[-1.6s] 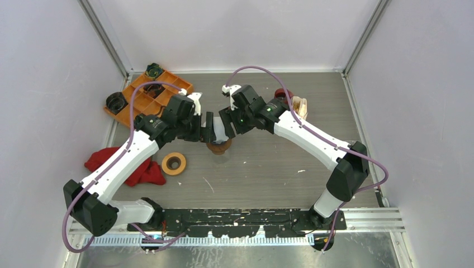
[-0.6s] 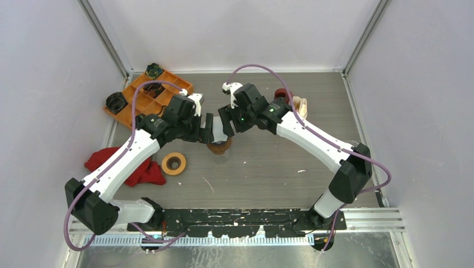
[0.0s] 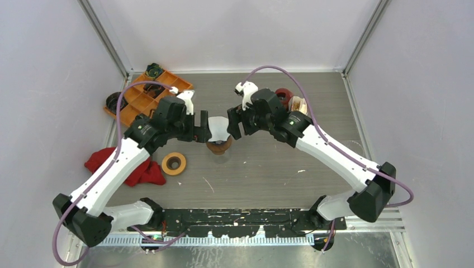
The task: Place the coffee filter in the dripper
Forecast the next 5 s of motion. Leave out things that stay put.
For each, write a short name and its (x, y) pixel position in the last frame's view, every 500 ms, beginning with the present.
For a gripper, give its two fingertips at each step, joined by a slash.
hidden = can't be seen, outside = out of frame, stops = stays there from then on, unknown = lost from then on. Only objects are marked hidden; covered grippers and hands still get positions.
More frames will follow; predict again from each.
dripper with white paper filter on wood-collared glass stand: (218, 138) (218, 138) (218, 138) (218, 138) (210, 131) (200, 122) stops
robot's left gripper: (189, 132)/(211, 134) (174, 124)/(197, 128) (163, 120)/(188, 124) (151, 120)/(177, 122) (145, 121)/(172, 121) stops
robot's right gripper: (228, 130)/(244, 121) (237, 144)/(250, 134) (233, 157)/(243, 146) (225, 154)/(234, 145) (215, 146)/(222, 140) (204, 138)/(211, 132) (213, 140)/(223, 131) (239, 119)/(253, 110) (261, 94)/(277, 88) (271, 96)/(282, 92) (271, 96)/(279, 94)

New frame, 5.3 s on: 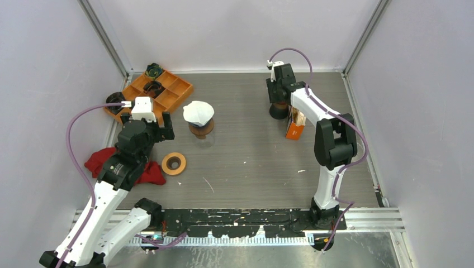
dark carafe with red rim: (281, 104) (278, 107) (263, 123) (256, 143) (248, 152) (241, 156) stops
robot's left gripper: (144, 121)/(170, 120) (143, 121)/(170, 120) (142, 121)/(169, 120) (141, 121)/(168, 120) (141, 122)/(167, 120) (141, 122)/(167, 120) (144, 125)/(169, 122) (150, 142)/(173, 137) (157, 161)/(179, 152) (156, 165)/(172, 155) (161, 165)/(169, 160)
robot's right gripper: (271, 99)/(277, 97) (272, 100)/(273, 100) (257, 117)/(258, 116) (248, 138)/(250, 138) (237, 151)/(239, 150) (233, 153)/(235, 153) (230, 154)/(239, 149) (240, 146)/(256, 137) (258, 144)/(278, 135) (272, 142)/(295, 133) (275, 143)/(298, 134)

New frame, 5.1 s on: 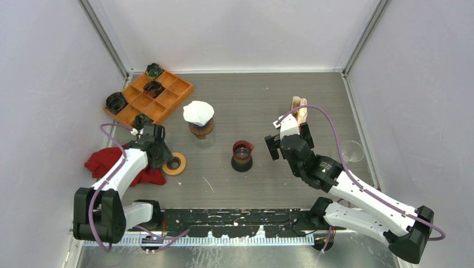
wooden ring holder: (173, 164) (173, 164) (173, 164) (174, 164) (179, 164) (187, 164) (199, 160) (220, 149) (237, 146) (242, 146) (243, 147)
robot's left gripper: (161, 165)/(170, 160) (161, 168)/(171, 162) (160, 170)/(170, 164) (164, 170)/(171, 166) (166, 168)/(172, 164) (177, 169)/(183, 166) (187, 162)/(194, 161) (207, 147)/(214, 147) (226, 143)/(232, 144) (233, 143)/(239, 145) (231, 144)/(238, 146)
robot's right gripper: (275, 143)/(298, 134) (276, 142)/(299, 133) (276, 142)/(299, 133) (276, 142)/(299, 133) (276, 142)/(299, 133) (277, 142)/(301, 134) (281, 142)/(305, 135) (288, 140)/(313, 135) stops

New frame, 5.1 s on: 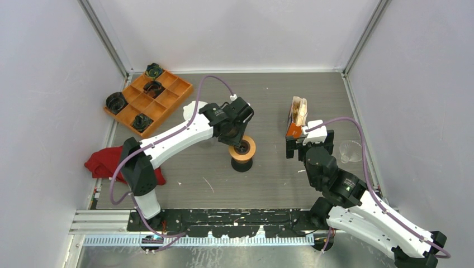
clear glass dripper cone: (351, 152) (351, 152) (351, 152) (351, 152) (351, 152) (351, 152) hidden (351, 152) (351, 152) (349, 151) (339, 148)
robot's left gripper: (231, 144)/(237, 146) (230, 143)/(240, 146) (230, 142)/(239, 145) (230, 141)/(239, 144) (225, 136)/(240, 140) (196, 123)/(221, 130) (164, 118)/(191, 124) (152, 119)/(179, 123) stops
robot's right gripper: (290, 138)/(316, 134) (290, 138)/(316, 134) (290, 138)/(315, 134) (289, 139)/(314, 134) (285, 138)/(310, 133) (294, 133)/(319, 132) (316, 132)/(340, 138) (333, 137)/(353, 147) (335, 141)/(346, 148) (342, 145)/(344, 146) (334, 143)/(335, 143)

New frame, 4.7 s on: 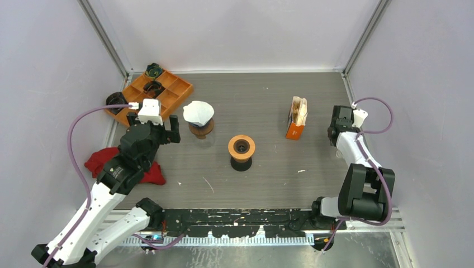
clear glass dripper cone: (347, 150) (330, 147) hidden hidden (272, 127) (251, 135) (244, 137) (242, 138) (242, 140) hidden (241, 140)
robot's left gripper: (151, 120)/(177, 121) (151, 119)/(177, 121) (152, 118)/(178, 120) (156, 118)/(181, 121) (162, 119)/(186, 123) (163, 119)/(187, 123) (164, 119)/(188, 124) (165, 119)/(189, 124) (172, 119)/(195, 125) (179, 121)/(200, 124) (193, 128)/(212, 127)
robot's right gripper: (342, 144)/(343, 144) (324, 142)/(325, 142) (311, 134)/(311, 135) (290, 126)/(290, 125) (260, 130)/(261, 130) (242, 141)/(242, 140) (235, 142)/(235, 141) (235, 147)/(236, 146) (234, 149)/(236, 145) (230, 146)/(237, 136) (248, 131)/(258, 124)

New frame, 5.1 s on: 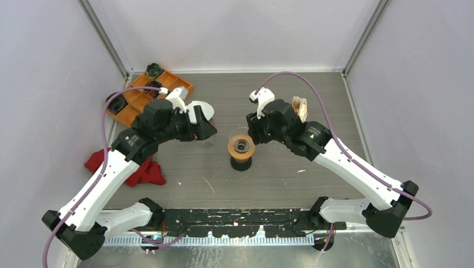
robot's left gripper: (198, 131)/(216, 130) (214, 136)/(229, 135) (223, 137)/(234, 136) (227, 137)/(231, 137) (229, 138)/(231, 138) stops
robot's right gripper: (250, 132)/(260, 127) (255, 132)/(263, 129) (253, 135)/(259, 133) (252, 135)/(254, 135) stops

